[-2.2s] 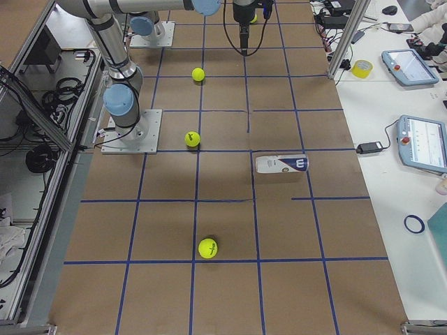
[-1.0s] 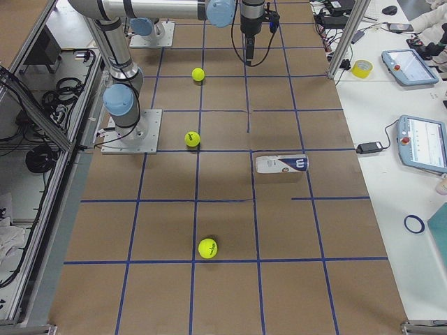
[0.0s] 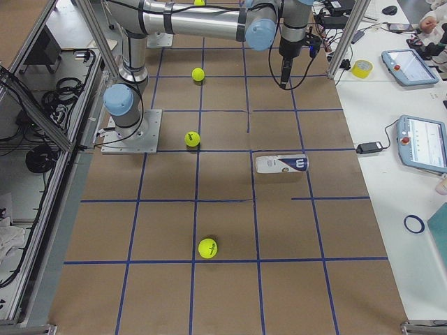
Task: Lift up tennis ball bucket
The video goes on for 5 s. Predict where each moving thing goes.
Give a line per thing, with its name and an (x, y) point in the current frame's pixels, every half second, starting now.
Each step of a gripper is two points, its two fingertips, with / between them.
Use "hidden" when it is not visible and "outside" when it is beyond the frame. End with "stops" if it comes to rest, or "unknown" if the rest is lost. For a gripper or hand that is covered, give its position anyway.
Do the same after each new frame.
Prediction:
white and blue tennis ball can: (281, 164) (281, 164) (281, 164) (281, 164) (281, 164) (281, 163) (282, 148) (284, 126) (283, 105) (277, 88) (270, 73)
left gripper: (283, 89)/(285, 78) (300, 124)/(302, 112) (309, 150)/(310, 137) (313, 166)/(313, 153) (309, 167)/(309, 157) (306, 169)/(306, 161) (305, 150)/(304, 144) (306, 124)/(304, 118) (304, 99)/(300, 94) (290, 76)/(286, 73) (278, 58)/(272, 56)

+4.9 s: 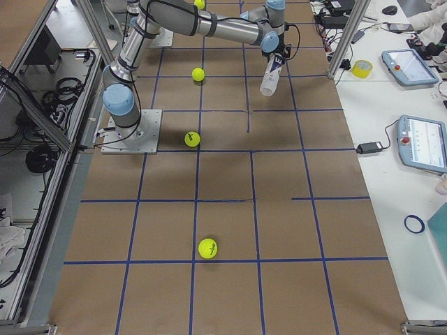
white and blue tennis ball can: (272, 75) (265, 68) (256, 63) (251, 61) (247, 60) stops
left gripper: (281, 61)/(275, 59) (270, 53)/(265, 51) (260, 48)/(254, 47) (257, 46)/(247, 45) (255, 45)/(241, 44) (259, 46)/(241, 44) (277, 53)/(258, 50) (282, 55)/(262, 49) (272, 51)/(256, 42) (261, 47)/(249, 36) (255, 48)/(247, 37)

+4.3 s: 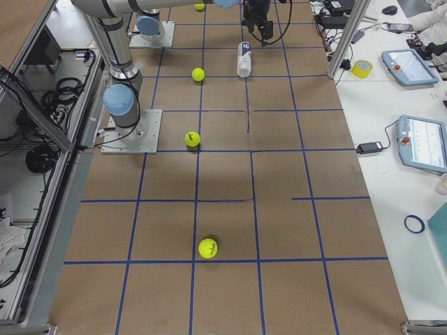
white and blue tennis ball can: (244, 59) (244, 60) (244, 61) (244, 61) (248, 52) (253, 43) (258, 35) (262, 34) (266, 37) (267, 43) (267, 44)
left gripper: (263, 46)/(250, 35) (257, 47)/(248, 37) (251, 48)/(246, 39) (245, 49)/(244, 40) (246, 51)/(245, 42) (246, 52)/(246, 43) stops
right gripper: outside outside outside (244, 47)/(249, 47) (248, 38)/(253, 38) (252, 28)/(258, 28) (257, 20)/(262, 20) (262, 19)/(267, 19) (265, 22)/(271, 22) (267, 28)/(272, 28) (266, 23)/(272, 24)

